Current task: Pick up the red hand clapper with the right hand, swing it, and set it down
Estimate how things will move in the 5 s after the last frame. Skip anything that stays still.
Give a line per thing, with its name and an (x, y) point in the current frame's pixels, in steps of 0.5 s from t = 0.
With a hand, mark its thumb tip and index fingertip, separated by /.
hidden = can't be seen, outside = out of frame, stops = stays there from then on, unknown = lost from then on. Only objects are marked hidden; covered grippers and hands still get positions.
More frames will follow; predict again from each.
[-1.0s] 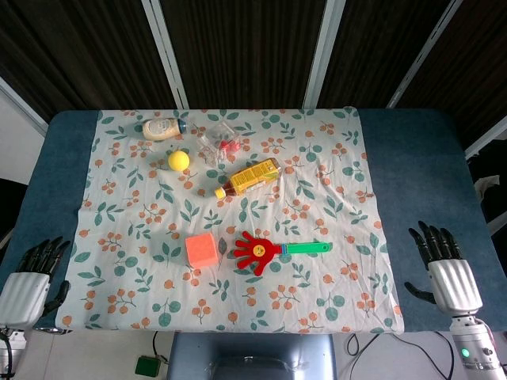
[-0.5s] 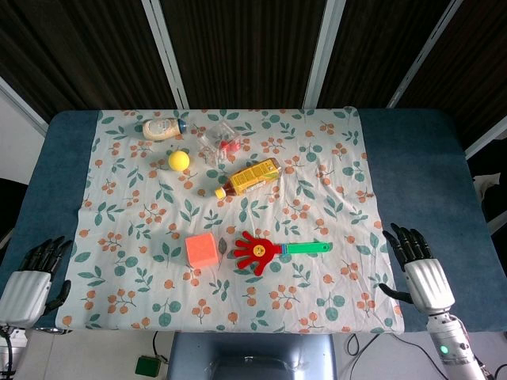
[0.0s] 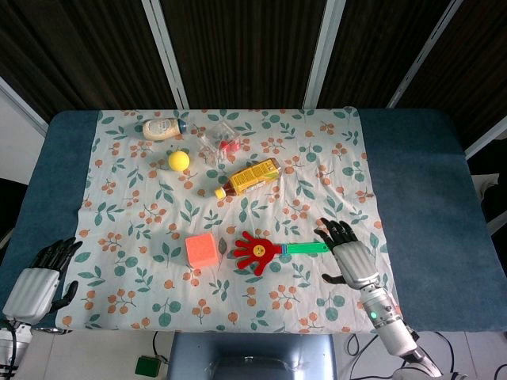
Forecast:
red hand clapper with green handle: (277, 251) (277, 251) (277, 251) (277, 251) (276, 252) (276, 253) (271, 250) (269, 246) (267, 240) (272, 251) (272, 250)
left robot hand: (76, 282)/(82, 242) (71, 283)/(77, 244) (71, 283)/(77, 244) (70, 283)/(76, 243) (69, 283)/(75, 243) (69, 283)/(74, 244) (68, 283)/(74, 244) (68, 283)/(73, 244) (67, 283)/(72, 244) (65, 283)/(69, 244) (64, 283)/(67, 243)
right robot hand: (322, 275)/(314, 230) (293, 260)/(288, 241) (295, 259)/(292, 241) (292, 256)/(288, 242) (290, 256)/(286, 243) (289, 257)/(286, 244) (286, 255)/(284, 243) (285, 252)/(283, 240) (283, 249)/(282, 237) (289, 257)/(287, 245) (291, 258)/(290, 244)

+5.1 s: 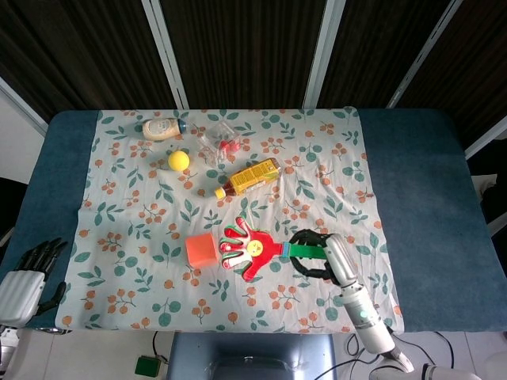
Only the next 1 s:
red hand clapper with green handle: (272, 249) (284, 242) (279, 251)
right robot hand: (292, 257)/(290, 243) (302, 250)/(302, 236) (297, 258)/(291, 235)

